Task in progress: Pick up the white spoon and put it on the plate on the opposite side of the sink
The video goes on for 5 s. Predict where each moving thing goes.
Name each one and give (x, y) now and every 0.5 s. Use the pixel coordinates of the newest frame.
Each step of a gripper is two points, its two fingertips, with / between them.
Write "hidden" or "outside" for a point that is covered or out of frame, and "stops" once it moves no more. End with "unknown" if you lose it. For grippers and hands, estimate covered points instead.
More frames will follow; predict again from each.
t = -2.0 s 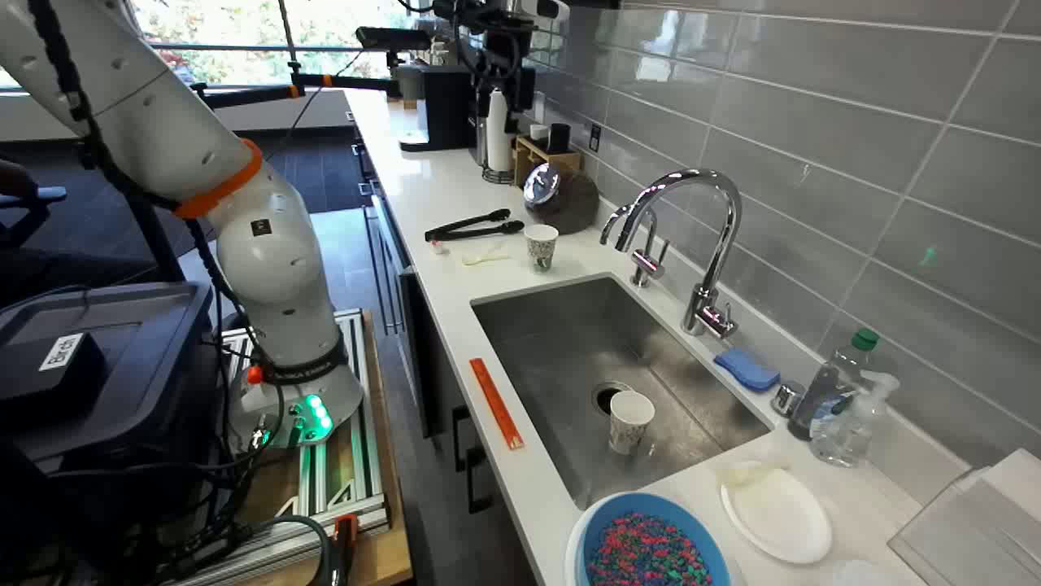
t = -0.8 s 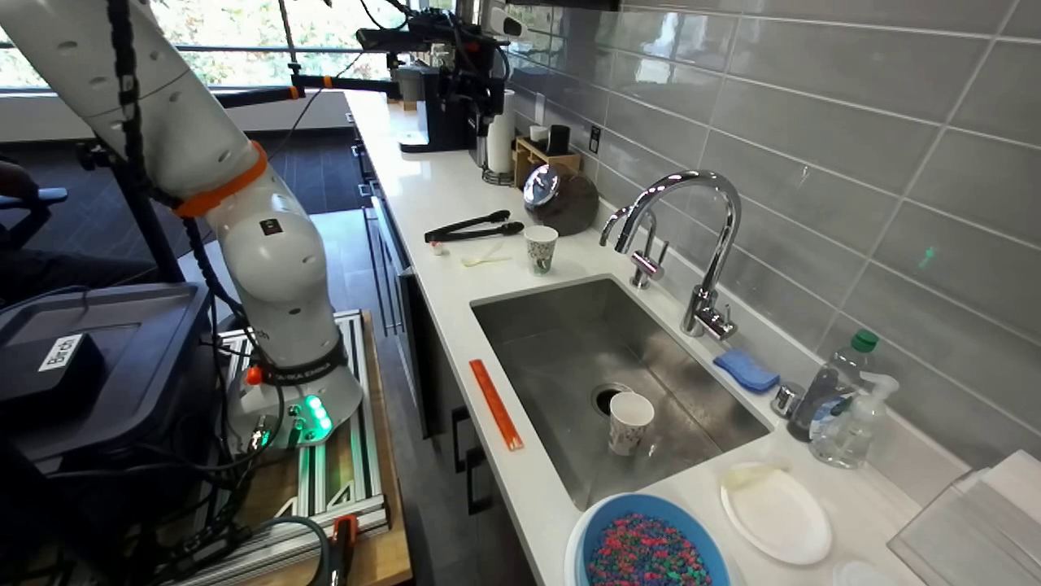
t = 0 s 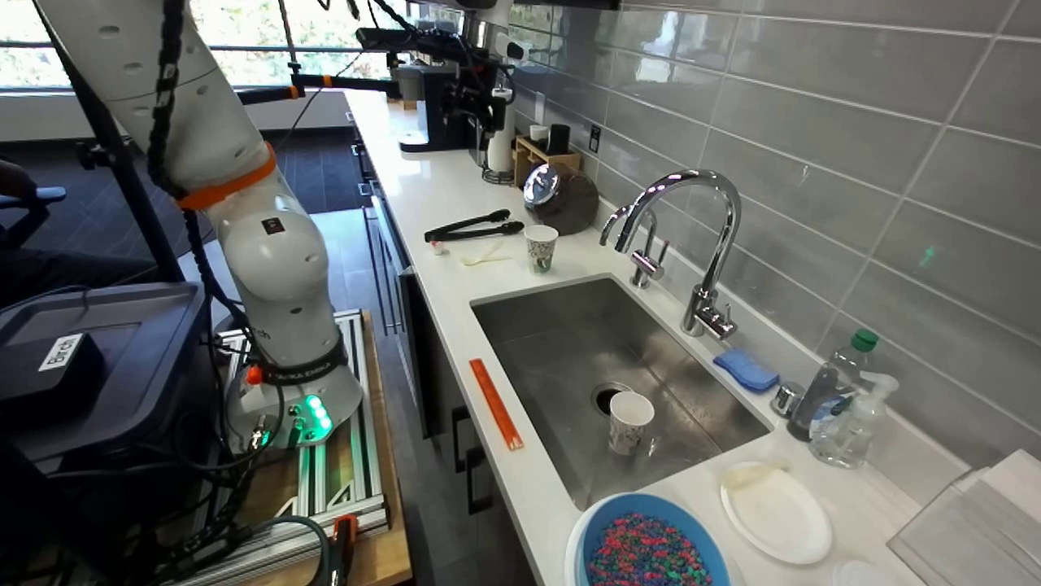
gripper: (484, 150)/(452, 140) (490, 157)/(468, 141) (496, 170)/(477, 155) (495, 172)/(475, 157) (492, 189)/(472, 175) (493, 210)/(474, 197) (492, 224)/(474, 210) (490, 231)/(473, 217) (490, 243)/(473, 229) (491, 251)/(475, 237) (493, 256)/(478, 242)

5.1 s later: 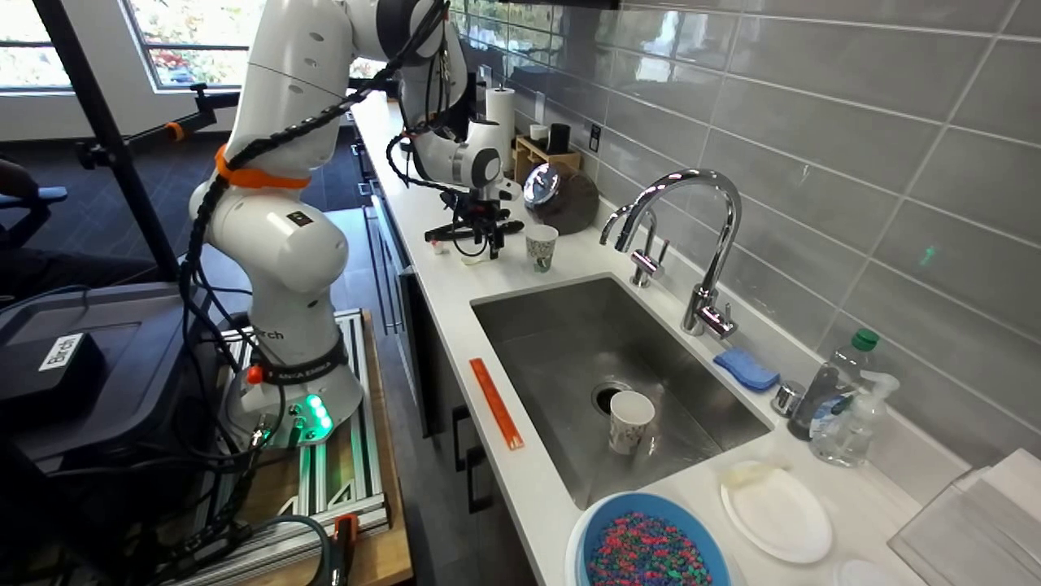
white plastic spoon: (485, 259) (485, 259) (486, 260) (486, 257) (487, 251) (490, 238) (497, 236) (506, 239) (515, 242) (530, 255) (545, 278)
gripper: (494, 257)/(479, 243) (496, 261)/(485, 251) (494, 259)/(491, 256) (494, 258)/(492, 256) (493, 248)/(491, 246) (497, 236)/(495, 234) (499, 232)/(497, 231) (498, 234)/(497, 232) (523, 239)/(522, 238) (542, 254)/(543, 252) (557, 282)/(559, 280)

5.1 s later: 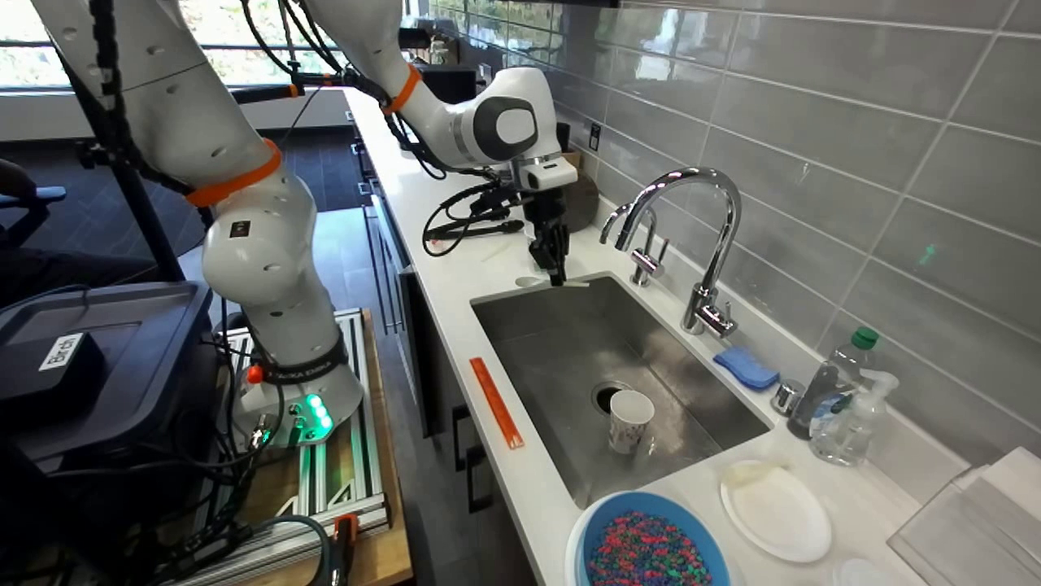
white plastic spoon: (547, 282) (548, 283) (579, 303) (619, 325) (631, 345) (642, 354) (682, 382) (717, 409) (742, 435) (753, 450) (765, 465)
gripper: (558, 285)/(561, 283) (560, 287)/(562, 285) (591, 307)/(594, 304) (635, 331)/(637, 327) (648, 351)/(648, 347) (656, 358)/(656, 354) (702, 387)/(701, 382) (731, 415)/(728, 410) (752, 442)/(747, 437) (759, 463)/(754, 457) (765, 476)/(761, 469)

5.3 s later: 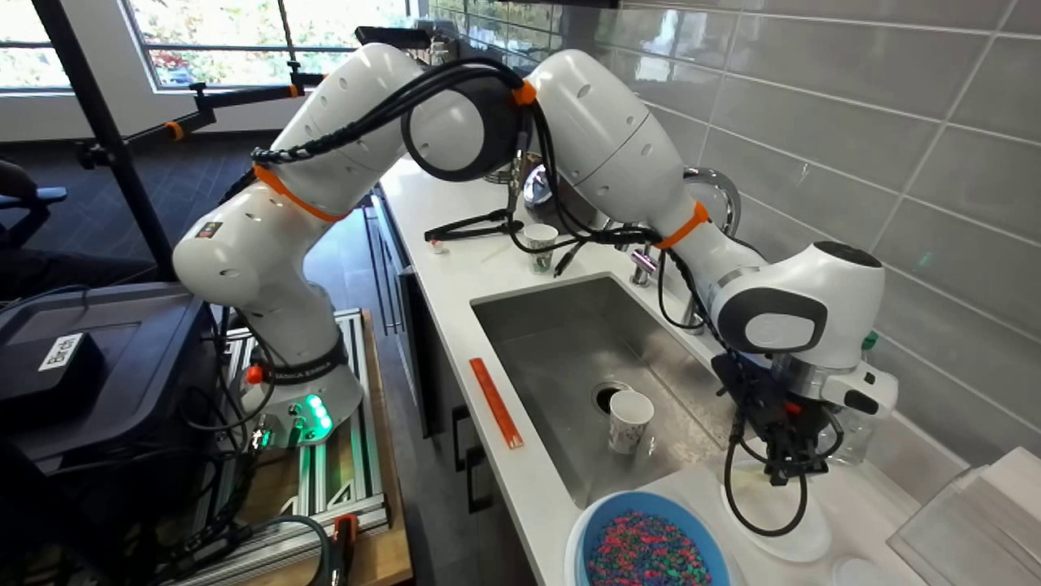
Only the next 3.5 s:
white plastic spoon: (773, 475) (776, 486) (782, 496) (784, 508) stops
gripper: (777, 485)/(772, 478) (780, 494)/(776, 487) (788, 503)/(783, 496) (800, 519)/(782, 490) (817, 520)/(784, 470) (818, 505)/(793, 455) (785, 465)/(768, 418) (731, 430)/(718, 388)

